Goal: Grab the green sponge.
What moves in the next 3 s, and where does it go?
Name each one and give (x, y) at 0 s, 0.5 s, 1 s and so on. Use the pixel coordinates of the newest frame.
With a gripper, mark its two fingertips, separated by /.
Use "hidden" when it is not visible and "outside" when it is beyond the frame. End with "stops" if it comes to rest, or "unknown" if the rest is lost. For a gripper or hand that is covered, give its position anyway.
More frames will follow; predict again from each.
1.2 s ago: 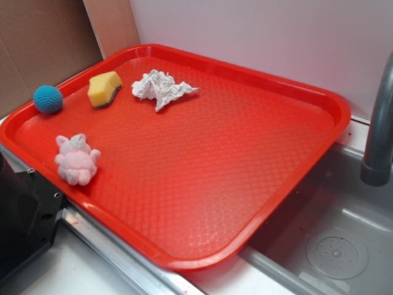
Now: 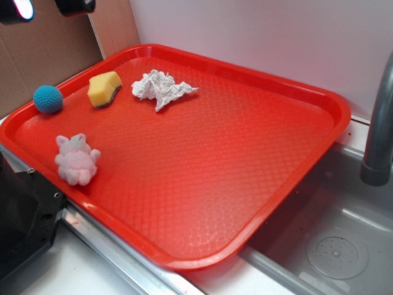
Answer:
yellow and green sponge: (104, 90) (104, 90) (104, 90) (105, 89) (107, 79) (108, 55) (111, 30)
robot's right gripper: (38, 32)/(84, 25) (76, 60)/(118, 50) (91, 83)/(130, 75) (95, 98)/(132, 93) (100, 97)/(121, 94) (106, 64)/(121, 67) (121, 41)/(131, 45)

